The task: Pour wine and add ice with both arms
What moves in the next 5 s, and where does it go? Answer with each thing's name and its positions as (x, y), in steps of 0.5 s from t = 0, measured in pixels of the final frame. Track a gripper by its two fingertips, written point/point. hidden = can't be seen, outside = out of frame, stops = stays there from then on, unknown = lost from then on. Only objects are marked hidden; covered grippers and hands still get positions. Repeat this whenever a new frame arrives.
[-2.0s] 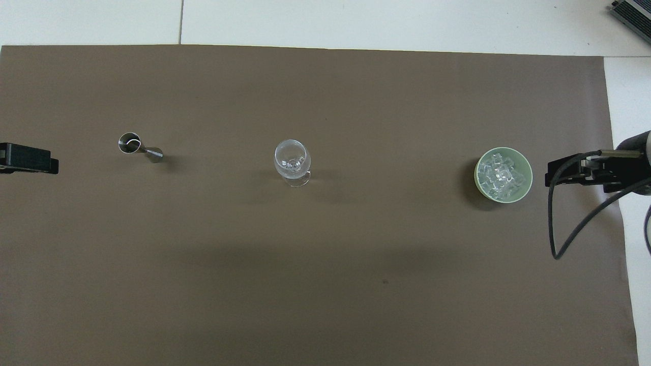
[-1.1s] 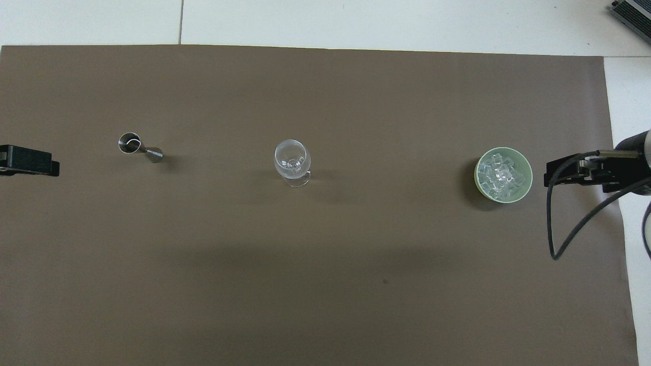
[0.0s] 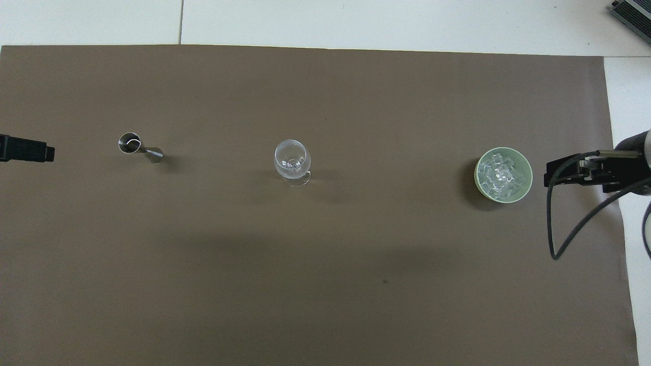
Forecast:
robot's left gripper: (46, 153)/outside (48, 142)/outside (58, 114)/(5, 112) (68, 88)/(21, 95) (74, 73)/(45, 106) (78, 65)/(69, 111) (72, 74)/(68, 121) (73, 87)/(74, 133) (65, 104)/(73, 143) (87, 124)/(96, 160) (103, 136)/(114, 171)

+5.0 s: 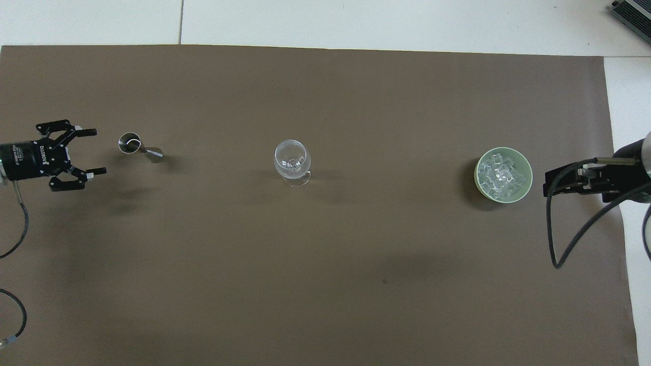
steel jigger: (139, 147) (139, 147) (139, 147) (139, 147) (139, 147) (139, 147) (139, 147) (138, 146) (136, 145) (135, 133) (140, 126)
robot's left gripper: (103, 136)/(114, 171) (115, 135)/(129, 170) (126, 135)/(141, 170) (137, 135)/(150, 168) (140, 130)/(155, 161) (146, 132)/(158, 156) (146, 134)/(155, 154) (147, 139)/(151, 146) (145, 138)/(149, 146) (145, 128)/(148, 136) (151, 121)/(154, 129)

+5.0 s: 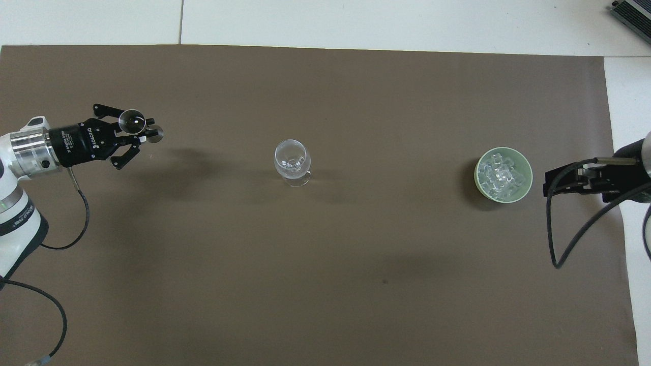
steel jigger: (140, 126) (149, 121) (185, 122) (224, 120) (243, 128) (250, 135) (254, 143) (260, 148) stops
robot's left gripper: (151, 121)/(154, 129) (163, 115)/(165, 125) (200, 118)/(202, 127) (230, 117)/(233, 126) (245, 125)/(247, 134) (256, 136)/(257, 145) (254, 140)/(254, 149) (259, 140)/(259, 149) (257, 139)/(256, 148) stops

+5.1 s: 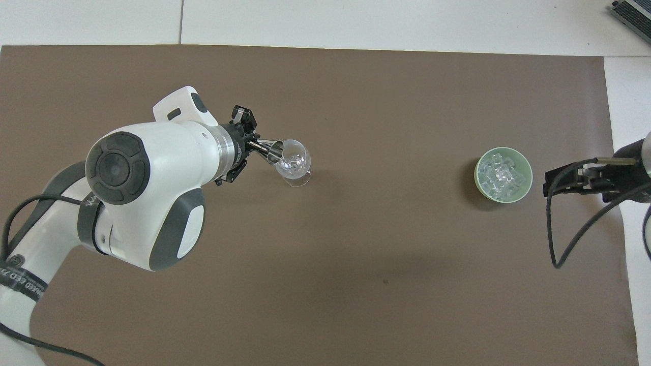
steel jigger: (263, 148) (266, 142) (269, 140) (276, 139) (278, 136) (269, 134) (262, 133) (229, 145) (180, 149) (156, 146) (138, 125)
robot's left gripper: (254, 133)/(252, 143) (257, 125)/(254, 134) (257, 122)/(253, 130) (263, 121)/(258, 130) (267, 117)/(262, 125) (255, 115)/(251, 124) (256, 118)/(253, 127) (234, 129)/(230, 138) (192, 138)/(188, 147) (147, 122)/(146, 132) (139, 107)/(141, 117)
robot's right gripper: (600, 195)/(545, 189) (600, 195)/(545, 189) (600, 195)/(545, 189) (599, 195)/(545, 190) (577, 192)/(527, 187) (565, 191)/(519, 187) (550, 184)/(509, 181) (540, 180)/(501, 177) (533, 179)/(496, 176) (527, 176)/(491, 174) (525, 174)/(490, 172)

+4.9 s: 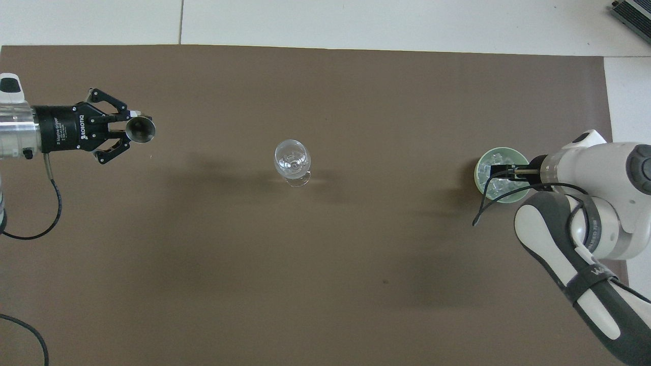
steel jigger: (141, 128) (117, 108) (114, 112) (133, 132) (139, 144) stops
clear ice cube: (497, 173) (497, 173) (497, 173) (497, 173) (497, 173) (497, 173) (497, 173) (497, 171) (496, 151) (476, 149) (420, 143)
robot's left gripper: (142, 111)/(144, 121) (126, 101)/(130, 110) (129, 109)/(134, 116) (144, 128)/(149, 134) (149, 137)/(153, 143) (139, 134)/(151, 152) (133, 135)/(150, 165) (114, 149)/(124, 184) (97, 148)/(95, 185) (102, 154)/(76, 180) (96, 147)/(57, 163)
robot's right gripper: (526, 174)/(490, 172) (519, 173)/(486, 171) (513, 173)/(487, 171) (509, 173)/(489, 171) (508, 172)/(492, 172) (507, 172)/(493, 172) (506, 172)/(495, 172) (514, 166)/(502, 166) (504, 152)/(491, 152) (448, 141)/(434, 142) (385, 140)/(370, 140)

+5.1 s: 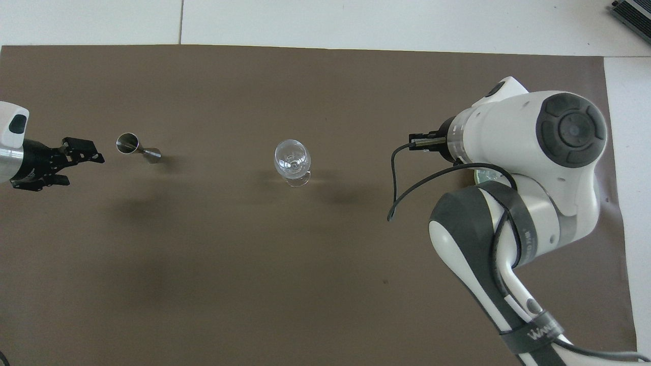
clear ice cube: (412, 142) (303, 145) (266, 144) (254, 142) (262, 142) (264, 147) (265, 147) (265, 147) hidden hidden hidden
robot's left gripper: (94, 144)/(54, 159) (64, 132)/(16, 139) (21, 137)/outside outside outside outside (1, 142)/outside stops
robot's right gripper: (374, 140)/(359, 140) (340, 136)/(325, 136) (286, 142)/(271, 140) (292, 134)/(277, 133) (292, 139)/(277, 138) (294, 144)/(280, 143) stops

